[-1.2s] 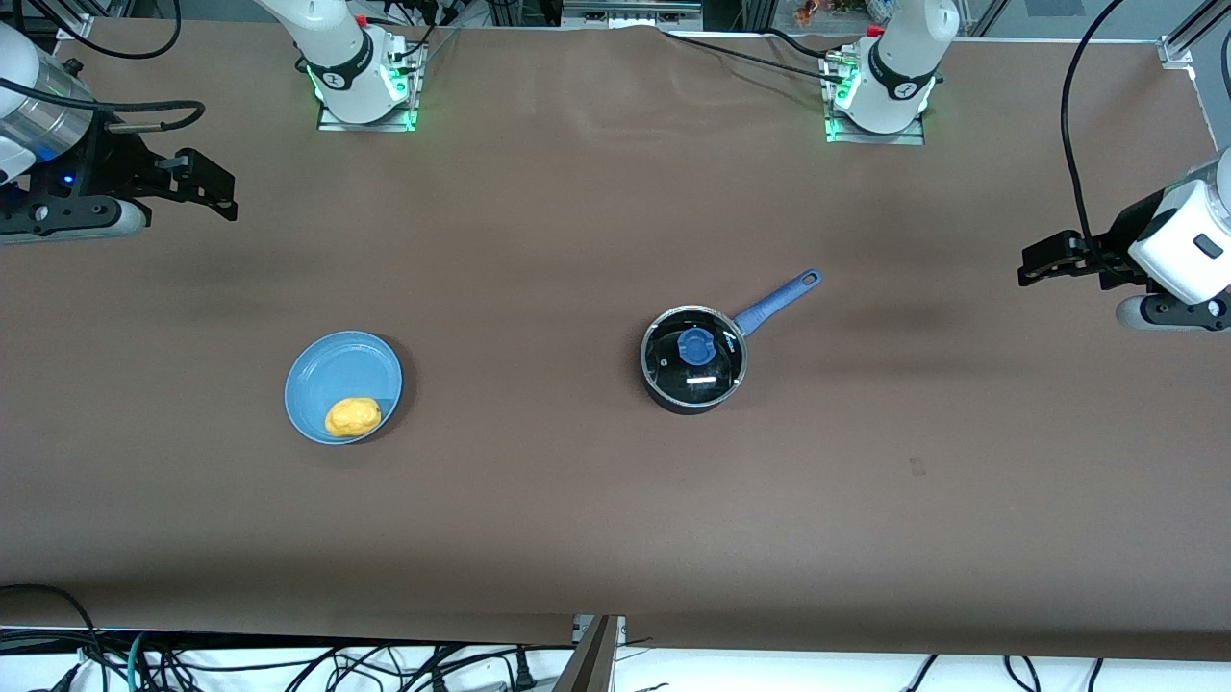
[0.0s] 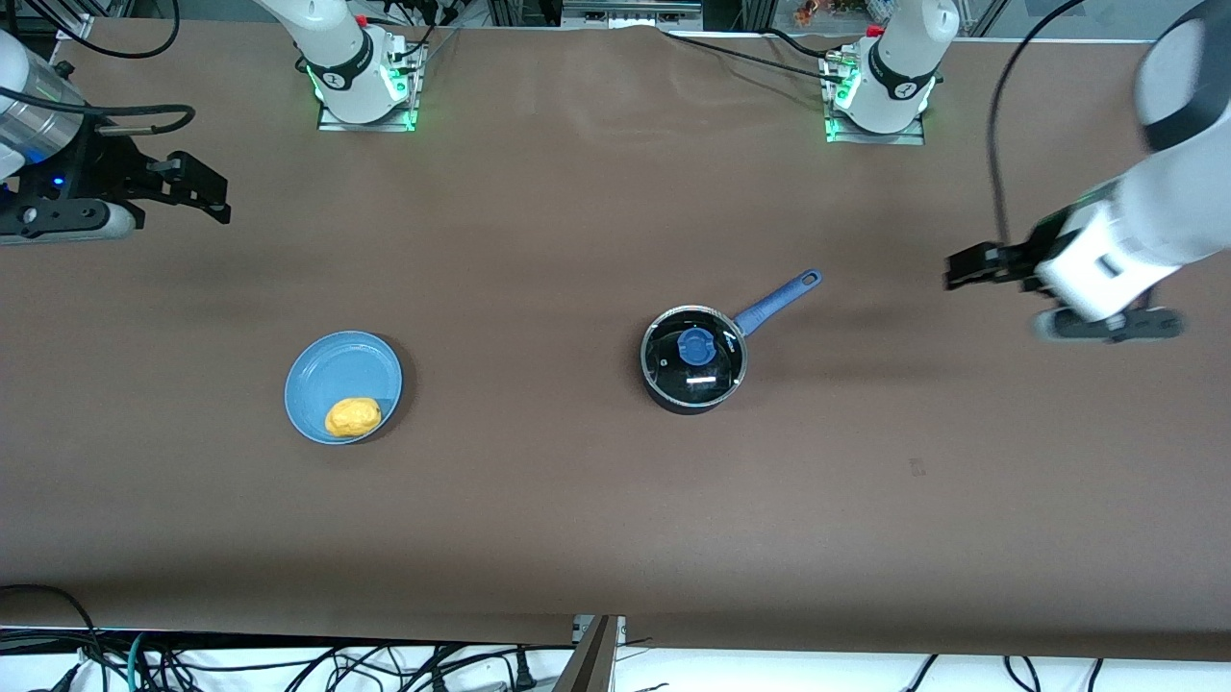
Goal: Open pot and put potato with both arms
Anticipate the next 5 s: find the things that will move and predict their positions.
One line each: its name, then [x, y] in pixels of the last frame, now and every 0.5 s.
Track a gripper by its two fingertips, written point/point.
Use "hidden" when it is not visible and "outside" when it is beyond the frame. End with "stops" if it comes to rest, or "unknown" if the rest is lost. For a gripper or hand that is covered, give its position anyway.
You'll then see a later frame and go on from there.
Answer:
yellow potato: [352, 417] [352, 417] [352, 417] [352, 417] [352, 417] [352, 417] [352, 417] [352, 417] [351, 413] [351, 406] [344, 386]
robot's left gripper: [948, 282]/[1018, 283] [804, 346]/[867, 340] [698, 359]/[754, 351] [676, 346]/[731, 342] [665, 334]/[720, 335] [663, 334]/[716, 336] [671, 337]/[709, 338] stops
robot's right gripper: [144, 222]/[222, 217] [139, 236]/[217, 229] [135, 239]/[213, 232] [134, 265]/[212, 258] [146, 270]/[222, 263] [227, 319]/[292, 303] [310, 413]/[359, 379] [338, 432]/[373, 391] [333, 439]/[366, 397] [325, 435]/[356, 399] [326, 399]/[363, 372]

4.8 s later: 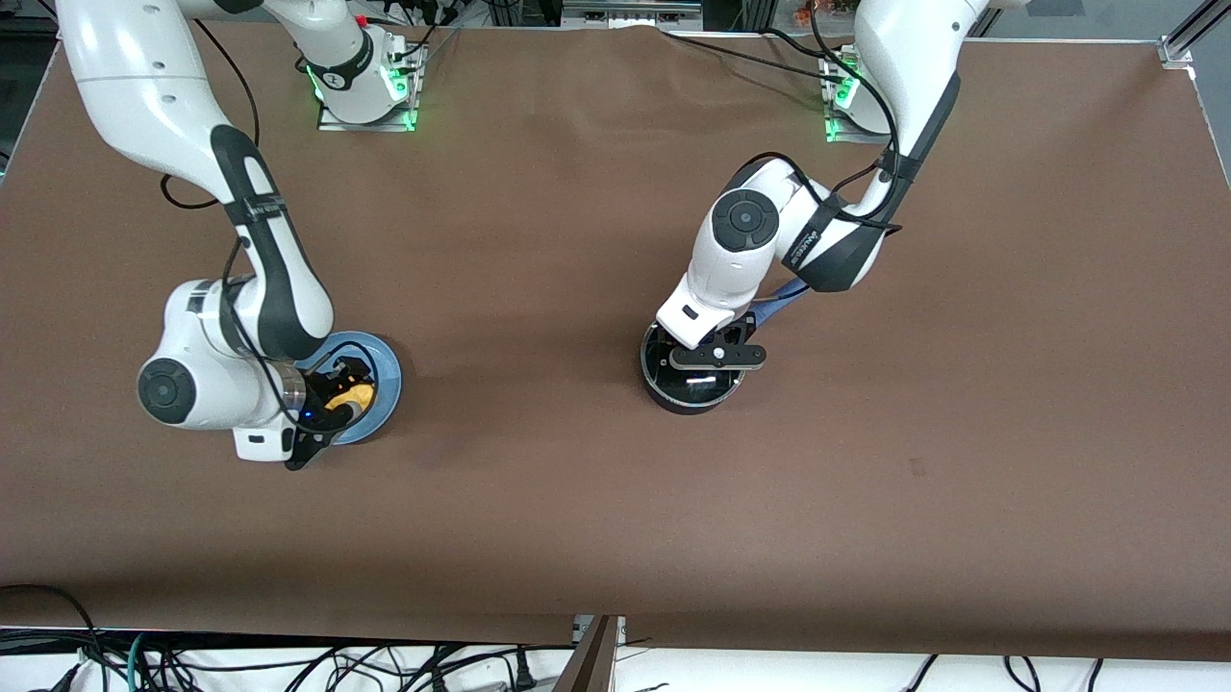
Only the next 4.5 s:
yellow potato: [350, 402] [333, 356] [319, 309] [431, 305] [582, 313] [671, 322] [694, 357] stops
glass lid with blue knob: [692, 356] [692, 356] [707, 370] [798, 387] [912, 402] [992, 400] [1021, 391] stops
robot's left gripper: [675, 345]/[716, 345] [676, 347]/[711, 347] [685, 355]/[721, 354] [771, 386]/[809, 391] [917, 407]/[953, 419] [988, 386]/[1023, 399] [1028, 377]/[1058, 392] [1024, 376]/[1072, 400] [1009, 356]/[1064, 371] [990, 294]/[1055, 300]
robot's right gripper: [333, 413]/[366, 381] [313, 367]/[357, 345] [273, 302]/[324, 283] [359, 283]/[407, 275] [542, 312]/[588, 319] [662, 315]/[702, 331] [639, 342]/[686, 360] [518, 369]/[574, 384] [325, 322]/[394, 328] [209, 248]/[280, 250]

